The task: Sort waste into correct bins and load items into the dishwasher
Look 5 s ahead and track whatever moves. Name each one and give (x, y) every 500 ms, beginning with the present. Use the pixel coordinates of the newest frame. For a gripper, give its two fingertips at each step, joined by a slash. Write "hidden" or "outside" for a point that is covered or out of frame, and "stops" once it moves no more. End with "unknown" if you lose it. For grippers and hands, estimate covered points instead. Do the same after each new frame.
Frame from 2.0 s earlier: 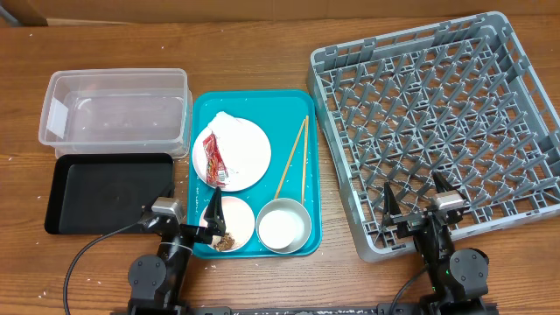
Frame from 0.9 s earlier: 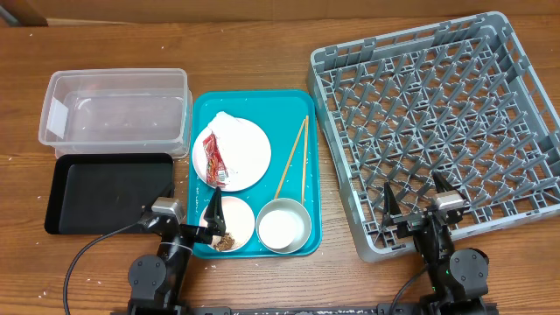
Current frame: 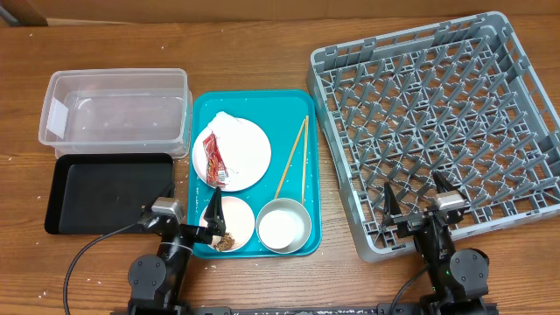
white cup: (277, 229) (277, 229) (277, 229) (277, 229) (277, 229) (277, 229) (277, 229) (280, 226) (282, 175) (281, 146) (279, 148)
robot's left gripper: (175, 184)/(218, 189) (178, 184)/(219, 188) (185, 184)/(223, 189) (194, 187)/(231, 199) (221, 179)/(253, 177) (224, 223)/(251, 216) (250, 214)/(271, 211) (264, 224)/(266, 224) (266, 181)/(266, 181) (260, 152)/(260, 152) (259, 157)/(264, 146)
robot's right gripper: (387, 182)/(434, 172) (380, 185)/(420, 175) (374, 190)/(410, 177) (382, 189)/(423, 179) (357, 140)/(395, 135) (345, 149)/(380, 149) (345, 149)/(380, 149) (345, 149)/(380, 149) (342, 143)/(376, 142) (304, 160)/(314, 131) (287, 168)/(289, 148)

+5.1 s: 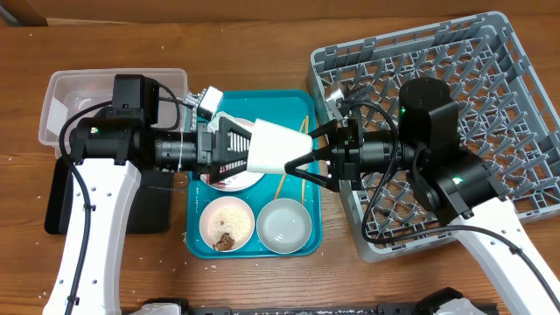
white cup: (279, 148) (388, 143) (380, 174) (374, 199) stops
pink bowl: (227, 224) (227, 224) (227, 224) (227, 224) (227, 224) (225, 223) (217, 216) (210, 204) (170, 178) (146, 178) (139, 174)
brown food scrap: (224, 242) (224, 242) (224, 242) (224, 242) (224, 242) (222, 240) (214, 230) (207, 211) (167, 190) (146, 215) (135, 223)
white rice: (228, 223) (228, 223) (228, 223) (228, 223) (228, 223) (226, 222) (218, 216) (210, 204) (167, 182) (145, 199) (133, 201)
robot's left gripper: (253, 163)/(266, 146) (208, 181)/(244, 164) (203, 187)/(241, 169) (216, 193)/(255, 184) (232, 227)/(257, 220) (236, 210)/(256, 202) (240, 209)/(241, 209) (237, 188)/(237, 188) (173, 162)/(173, 162) (138, 163)/(138, 163) (122, 162)/(122, 162)
robot's right gripper: (289, 165)/(294, 147) (383, 162)/(412, 165) (371, 195)/(399, 199) (350, 145)/(397, 153) (356, 115)/(405, 125) (355, 121)/(404, 130) stops

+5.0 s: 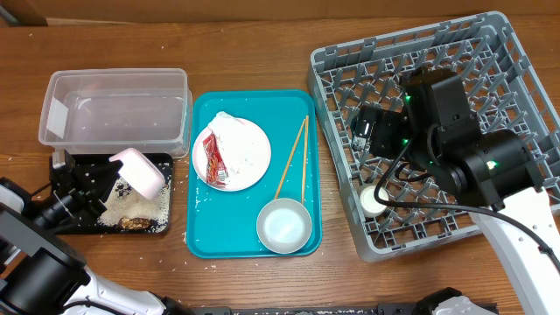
pink bowl: (138, 173) (153, 178) (212, 184) (234, 207) (224, 226) stops
crumpled white napkin: (230, 140) (230, 140) (230, 140) (230, 140) (230, 140) hidden hidden (208, 141) (161, 130) (136, 123) (136, 123)
red wrapper: (214, 161) (214, 161) (214, 161) (214, 161) (214, 161) (215, 161) (216, 161) (216, 161) (216, 161) (217, 158) (212, 148)
robot's left gripper: (122, 162)/(122, 162) (142, 167)/(142, 167) (235, 177)/(235, 177) (259, 201)/(259, 201) (237, 216)/(252, 212) (225, 153)/(262, 144) (247, 158)/(248, 158) (163, 112)/(165, 111) (201, 134)/(229, 128) (207, 163)/(222, 161) (215, 135)/(215, 135)

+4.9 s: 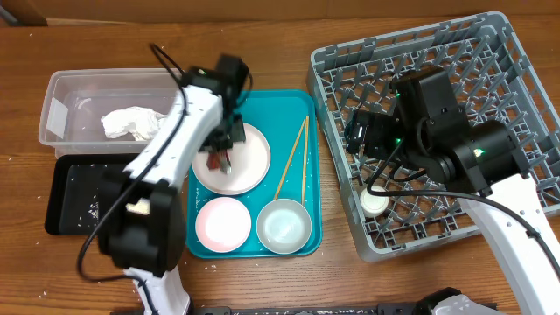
red wrapper: (218, 153) (174, 118) (169, 113) stops
robot's left gripper: (219, 150)/(219, 150) (155, 117)/(171, 107) (148, 138)/(197, 121) (150, 166)/(208, 155) (102, 161)/(162, 148) (136, 196)/(187, 192) (167, 192)/(210, 192) stops
robot's right gripper: (347, 131)/(394, 140) (347, 132)/(395, 141) (347, 132)/(395, 141) (347, 132)/(395, 141) (347, 133)/(395, 142) (347, 133)/(395, 142) (347, 133)/(395, 142) (347, 133)/(395, 142) (282, 155)/(325, 157) (219, 205)/(252, 194) (243, 212)/(246, 211)

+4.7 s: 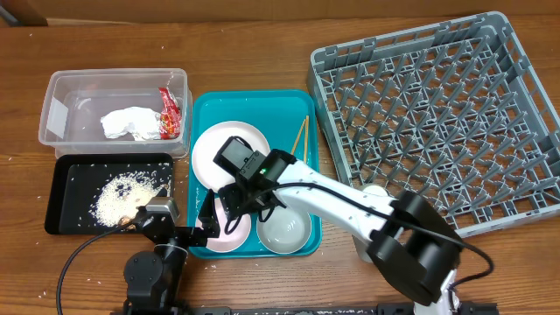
pink bowl: (223, 224) (225, 214) (326, 168) (426, 122) (480, 93) (462, 90) (471, 93) (445, 104) (429, 117) (424, 120) (421, 122)
robot's right gripper: (228, 210)/(253, 202) (250, 205)/(251, 205) (360, 103)/(360, 103) (468, 95)/(469, 95) (484, 108)/(484, 108) (455, 103)/(455, 103) (488, 104)/(488, 104) (443, 113)/(453, 112) (373, 125)/(401, 125) (286, 200)/(306, 186) (306, 205)/(307, 205)

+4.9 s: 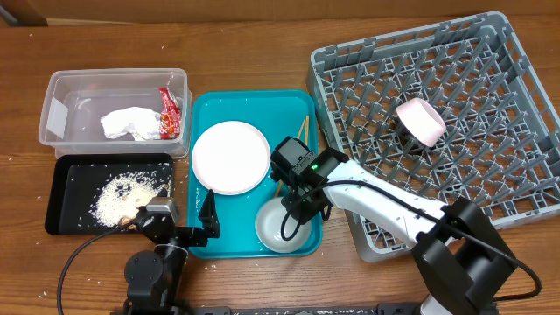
grey bowl: (283, 225) hidden (532, 77) (526, 90) (505, 97) (475, 102) (465, 110) stops
robot's right gripper: (302, 208)/(303, 207) (326, 145)/(326, 145) (475, 79)/(475, 79) (543, 117)/(543, 117) (505, 106)/(505, 106) (459, 101)/(474, 102) (333, 112)/(357, 110) (281, 141)/(299, 145) (283, 152)/(292, 155) (293, 147)/(294, 147) (285, 124)/(298, 126)

